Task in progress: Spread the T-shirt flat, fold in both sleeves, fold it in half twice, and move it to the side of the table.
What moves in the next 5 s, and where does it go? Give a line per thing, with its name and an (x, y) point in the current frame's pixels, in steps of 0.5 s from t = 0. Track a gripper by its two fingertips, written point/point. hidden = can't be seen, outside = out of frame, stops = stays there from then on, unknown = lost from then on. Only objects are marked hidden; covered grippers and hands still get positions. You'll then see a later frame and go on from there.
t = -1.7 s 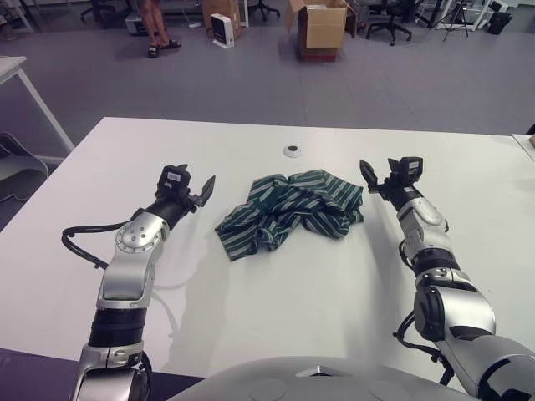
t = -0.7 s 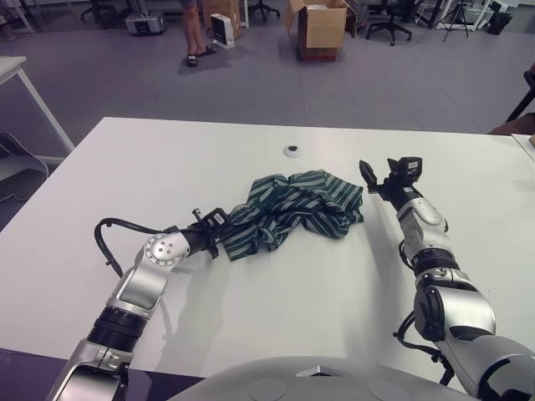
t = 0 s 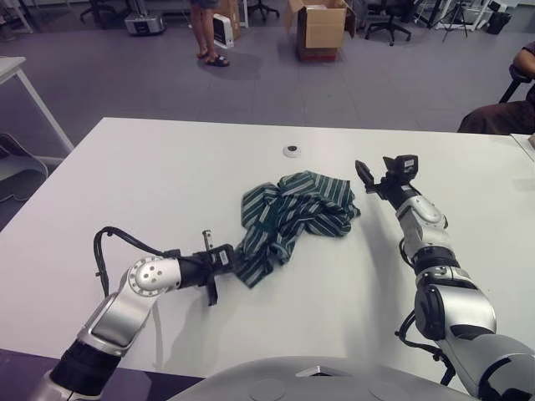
green striped T-shirt: (292, 218) (295, 234) (298, 250) (300, 252) (293, 200) (286, 149) (279, 118) (296, 135) (310, 160) (307, 175) (304, 190)
left gripper: (242, 258)/(242, 261) (242, 259)/(242, 262) (242, 259)/(242, 263) (240, 245)/(240, 248) (226, 169)/(226, 173) (212, 94)/(213, 98) (198, 34)/(199, 40) (212, 67)/(212, 74) (219, 122)/(219, 129) (226, 159)/(226, 164) (232, 195)/(232, 200)
right gripper: (356, 160)/(383, 156) (341, 179)/(360, 171) (326, 198)/(337, 186) (318, 200)/(323, 186) (341, 135)/(344, 124) (363, 70)/(364, 62) (375, 38)/(375, 31) (378, 69)/(379, 61) (391, 93)/(391, 85) (380, 126)/(380, 120) (368, 160)/(368, 154)

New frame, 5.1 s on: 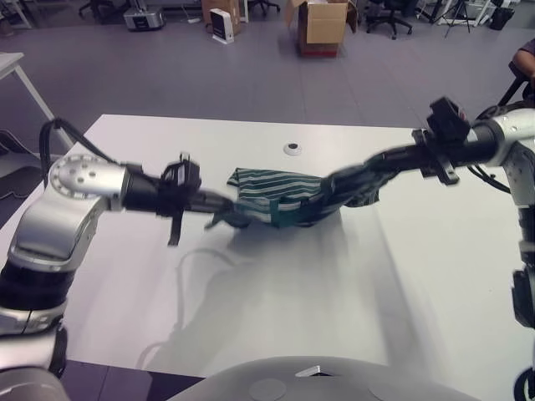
green striped T-shirt: (303, 193) (300, 140) (298, 101) (294, 200) (294, 279) (298, 289) (300, 289) (300, 285) (293, 275) (278, 260) (279, 260)
left gripper: (233, 202)/(233, 207) (204, 96)/(204, 102) (189, 16)/(189, 22) (212, 197)/(211, 203) (226, 330)/(222, 347) (217, 244)/(223, 267) (217, 183)/(231, 203) (226, 179)/(242, 195) (228, 175)/(243, 189) (204, 188)/(218, 201) (148, 259)/(167, 261)
right gripper: (366, 166)/(365, 161) (391, 72)/(391, 66) (417, 8)/(418, 5) (395, 177)/(395, 173) (384, 331)/(378, 314) (362, 263)/(363, 247) (340, 191)/(350, 181) (335, 172)/(348, 164) (344, 170)/(358, 161) (372, 195)/(383, 183) (392, 222)/(403, 216)

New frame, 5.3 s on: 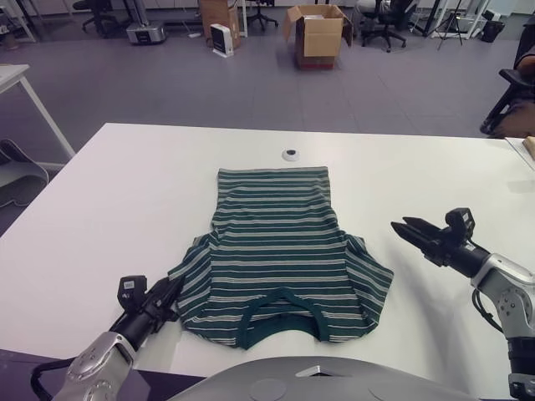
green striped T-shirt: (279, 261) (279, 261) (288, 259) (283, 260) (279, 261) (277, 261) (277, 261) (278, 265) (281, 274) stops
left gripper: (175, 275)/(185, 276) (173, 265)/(177, 267) (224, 268)/(228, 270) (212, 277)/(217, 296) (200, 286)/(206, 322) (196, 295)/(198, 342) (203, 306)/(200, 344) (208, 324)/(207, 343) (210, 346)/(210, 356) (210, 353)/(209, 359) (207, 349)/(207, 355)
right gripper: (390, 222)/(402, 217) (385, 230)/(397, 225) (389, 279)/(399, 278) (368, 285)/(376, 279) (348, 292)/(353, 281) (352, 316)/(349, 293) (371, 341)/(362, 307) (369, 335)/(363, 311) (379, 337)/(377, 327) stops

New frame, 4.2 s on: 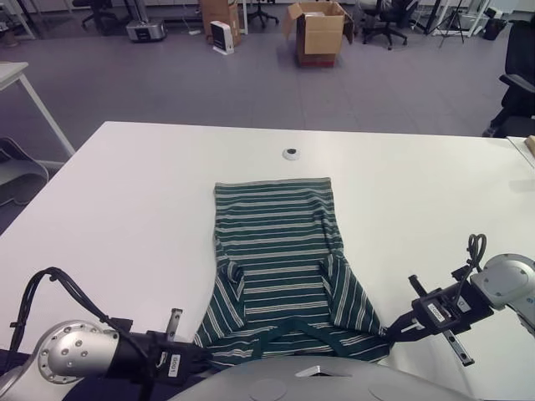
green striped T-shirt: (283, 277) (283, 277) (283, 277) (283, 277) (287, 249) (288, 224) (282, 214) (291, 217) (336, 234) (334, 246) (307, 253)
left gripper: (211, 355)/(211, 361) (209, 351)/(208, 357) (206, 348)/(206, 353) (204, 344)/(203, 349) (216, 260)/(216, 265) (227, 190)/(228, 195) (218, 172)/(223, 176) (165, 144)/(185, 146) (136, 147)/(160, 146) (135, 147)/(160, 146) (162, 160)/(184, 163)
right gripper: (383, 338)/(382, 333) (381, 335)/(380, 331) (378, 333)/(378, 329) (376, 331)/(376, 327) (359, 251)/(359, 247) (345, 187)/(344, 183) (333, 180)/(334, 174) (311, 159)/(320, 144) (352, 201)/(354, 185) (332, 225)/(334, 207) (293, 241)/(295, 221)

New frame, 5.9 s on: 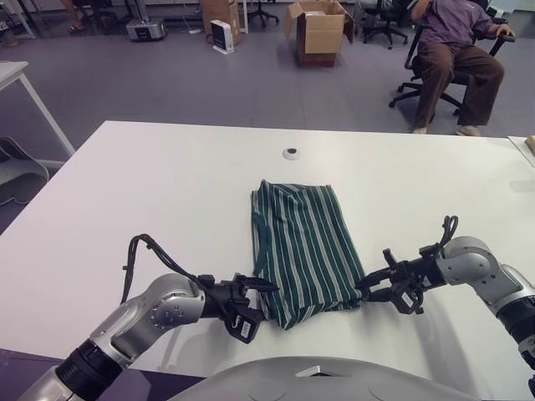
green striped T-shirt: (305, 253) (306, 251) (306, 249) (307, 246) (258, 234) (171, 215) (149, 215) stops
left gripper: (279, 288)/(267, 317) (267, 251)/(262, 272) (255, 214)/(256, 227) (242, 176)/(251, 182) (246, 217)/(253, 225) (150, 179)/(161, 182) (118, 136)/(139, 135) (115, 136)/(138, 135) (120, 138)/(143, 138) (133, 143)/(156, 143) (145, 145)/(167, 146)
right gripper: (360, 300)/(355, 286) (357, 262)/(357, 250) (354, 224)/(359, 214) (351, 185)/(360, 179) (353, 205)/(365, 197) (375, 190)/(392, 185) (400, 156)/(424, 154) (398, 146)/(421, 144) (393, 142)/(415, 140) (387, 146)/(410, 142) (389, 147)/(412, 143)

